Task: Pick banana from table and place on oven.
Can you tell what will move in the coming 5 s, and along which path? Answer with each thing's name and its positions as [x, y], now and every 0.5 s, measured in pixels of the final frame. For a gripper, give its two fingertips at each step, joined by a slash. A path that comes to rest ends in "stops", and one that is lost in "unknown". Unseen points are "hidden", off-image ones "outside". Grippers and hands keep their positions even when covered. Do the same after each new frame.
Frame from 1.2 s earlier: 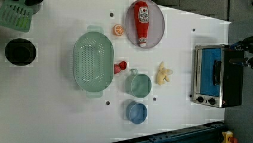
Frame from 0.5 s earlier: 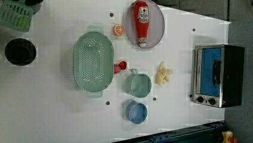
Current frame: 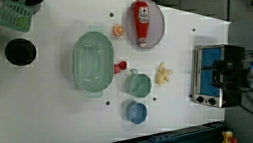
plush peeled banana: [163, 74] [163, 74] [163, 74] [163, 72] [170, 70] [192, 71] [238, 70] [249, 70] [248, 75] [246, 83] [235, 86]
black robot gripper: [202, 69]/[211, 84] [174, 72]/[184, 84] [168, 65]/[176, 77] [163, 67]/[169, 75] [165, 72]/[170, 75] [185, 72]/[190, 75] [233, 71]/[238, 74] [244, 71]/[248, 73] [244, 74]/[247, 77] [248, 80]/[252, 88] [247, 75]/[252, 92]

